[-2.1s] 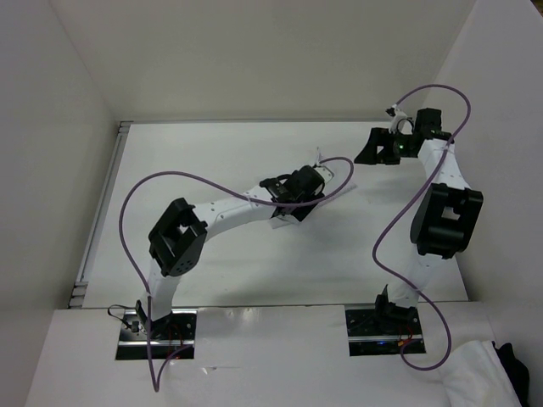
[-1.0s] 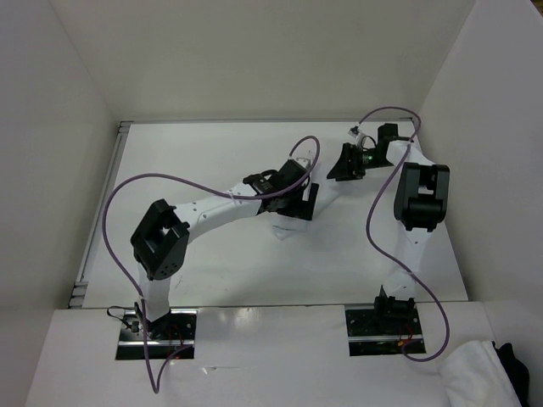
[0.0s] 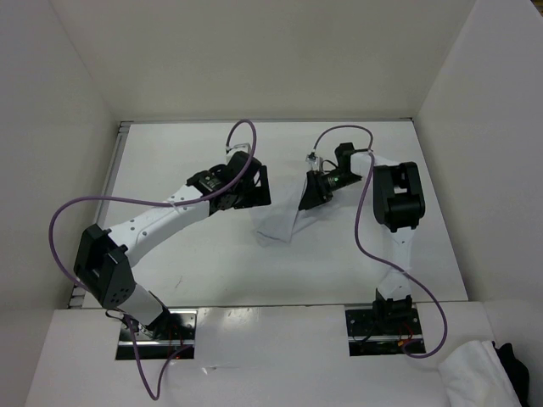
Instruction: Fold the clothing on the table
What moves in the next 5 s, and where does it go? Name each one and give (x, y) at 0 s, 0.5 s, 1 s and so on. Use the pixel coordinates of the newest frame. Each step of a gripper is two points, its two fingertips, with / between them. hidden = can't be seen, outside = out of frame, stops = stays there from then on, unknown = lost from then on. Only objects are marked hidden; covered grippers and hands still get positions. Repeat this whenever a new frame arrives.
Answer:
white cloth garment: (292, 209) (287, 215) (284, 216) (289, 206) (292, 198) (293, 196) (297, 190) (292, 187) stops
robot's left gripper: (238, 202)/(266, 198) (231, 206)/(260, 202) (228, 209)/(256, 205) (228, 213)/(256, 208) (228, 213)/(256, 209) (228, 213)/(256, 209) (229, 213)/(257, 209) (257, 221)/(283, 230) (266, 210)/(284, 226) (271, 206)/(283, 220) (273, 204)/(283, 215)
robot's right gripper: (299, 209)/(304, 208) (293, 221)/(296, 223) (291, 219)/(293, 226) (285, 202)/(293, 205) (283, 187)/(291, 190) (286, 184)/(286, 184) (268, 153)/(274, 157) (299, 153)/(305, 159) (323, 147)/(329, 153) (333, 149)/(339, 156) (335, 149)/(340, 156)

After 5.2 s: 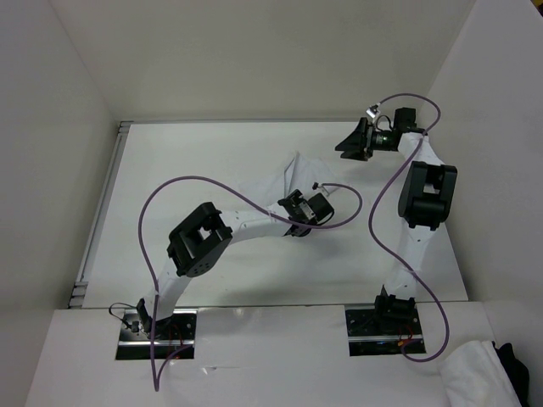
white cloth garment: (288, 186) (286, 186) (284, 186) (283, 187) (283, 187) (283, 187) (283, 188) (283, 188) (280, 178) (281, 202) (287, 217)
robot's left gripper: (276, 207)/(281, 213) (269, 201)/(269, 201) (215, 148)/(240, 154) (217, 198)/(237, 195) (231, 185)/(252, 177) (230, 187)/(247, 179) (234, 189)/(246, 184) (239, 185)/(239, 185) (237, 173)/(237, 173) (245, 183)/(245, 183) (243, 204)/(243, 204)
robot's right gripper: (335, 148)/(341, 155) (336, 149)/(341, 156) (336, 152)/(342, 158) (328, 134)/(339, 130) (305, 163)/(315, 157) (294, 167)/(303, 160) (293, 164)/(299, 161) (295, 162)/(295, 162) (300, 149)/(300, 149) (305, 199)/(305, 199) (331, 194)/(331, 194)

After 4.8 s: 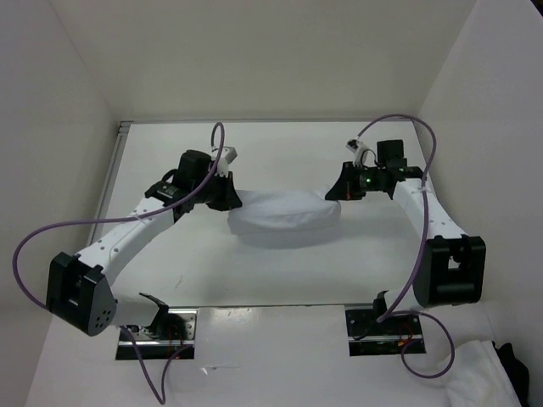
white cloth garment: (284, 215) (292, 222) (298, 225) (304, 220) (308, 216) (309, 216) (309, 216) (308, 216) (307, 214) (303, 209) (302, 205)
robot's left gripper: (240, 203)/(240, 203) (248, 211)/(249, 211) (249, 218)/(251, 219) (246, 222)/(248, 222) (258, 207)/(270, 205) (261, 214)/(274, 211) (263, 213)/(272, 211) (267, 208)/(267, 208) (269, 200)/(269, 200) (264, 196)/(264, 196) (259, 196)/(259, 196)
robot's right gripper: (326, 197)/(326, 197) (337, 196)/(337, 196) (338, 197)/(338, 197) (342, 187)/(342, 187) (339, 188)/(339, 188) (338, 186)/(338, 186) (338, 186)/(338, 186) (336, 186)/(336, 186) (332, 184)/(332, 184) (330, 170)/(330, 170) (328, 171)/(328, 171)

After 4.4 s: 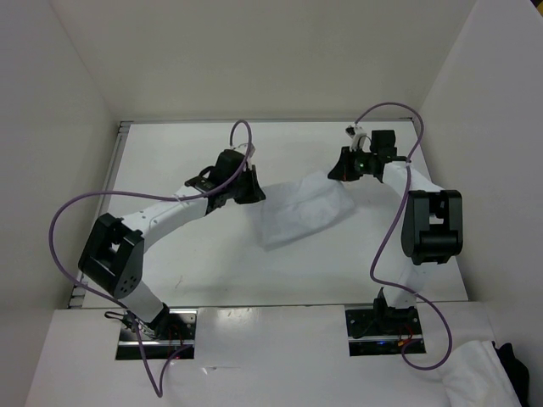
robot's left gripper: (264, 196)/(264, 196) (260, 194)/(260, 194) (258, 197)/(258, 197) (254, 200)/(254, 200) (233, 218)/(253, 215) (272, 191)/(273, 191) (275, 221)/(275, 221) (269, 218)/(269, 218) (262, 201)/(265, 201) (260, 210)/(263, 210) (259, 212)/(262, 211)
robot's right gripper: (329, 176)/(329, 176) (328, 170)/(328, 170) (327, 168)/(327, 168) (320, 166)/(320, 166) (318, 163)/(331, 162) (324, 179)/(324, 179) (323, 196)/(323, 196) (333, 202)/(334, 202) (339, 189)/(351, 189) (343, 197)/(356, 199) (340, 195)/(348, 198)

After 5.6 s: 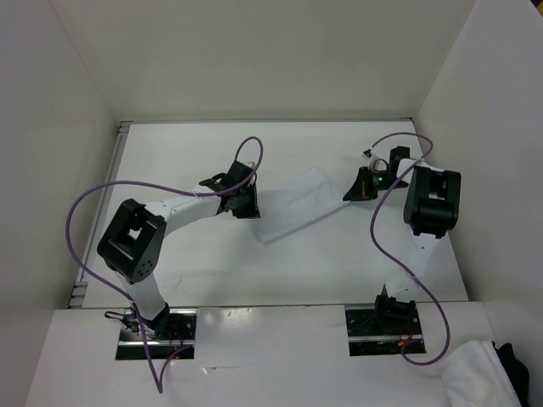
white cloth garment: (297, 205) (305, 201) (307, 203) (304, 205) (298, 206) (294, 212) (289, 214) (284, 213) (279, 214) (279, 225) (279, 230)
robot's left gripper: (256, 216)/(259, 216) (285, 190)/(285, 190) (304, 212)/(304, 212) (313, 212)/(313, 212) (315, 217)/(315, 217) (315, 221)/(315, 221) (292, 203)/(302, 200) (248, 204)/(259, 199) (252, 214)/(262, 210) (259, 214)/(268, 211) (262, 214)/(271, 211)
robot's right gripper: (344, 199)/(344, 199) (349, 177)/(349, 177) (346, 178)/(346, 178) (338, 184)/(338, 184) (322, 188)/(322, 188) (304, 202)/(304, 202) (300, 196)/(300, 196) (298, 197)/(298, 197) (289, 196)/(289, 196) (270, 208)/(270, 208) (257, 213)/(262, 202)

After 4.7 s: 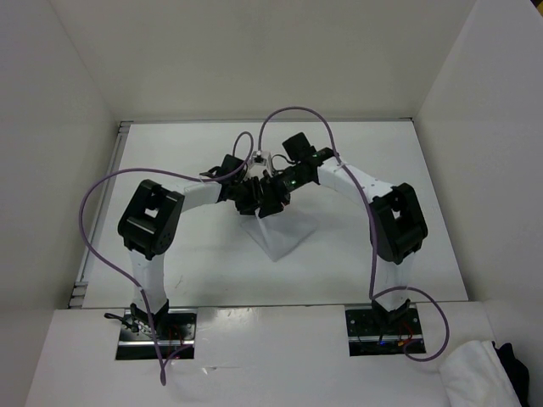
robot's left gripper: (260, 214)/(269, 211) (255, 212)/(265, 208) (235, 192)/(243, 187) (246, 210)/(259, 197) (258, 230)/(277, 218) (253, 226)/(269, 219) (242, 221)/(251, 218) (235, 220)/(248, 217) (233, 191)/(248, 187) (262, 216)/(262, 216) (264, 218)/(264, 218)
robot's right gripper: (259, 216)/(261, 210) (269, 196)/(275, 183) (286, 212)/(291, 206) (285, 209)/(292, 201) (285, 206)/(293, 198) (287, 208)/(295, 200) (288, 208)/(296, 200) (287, 212)/(291, 205) (277, 216)/(277, 216) (273, 222)/(273, 222) (274, 224)/(274, 224)

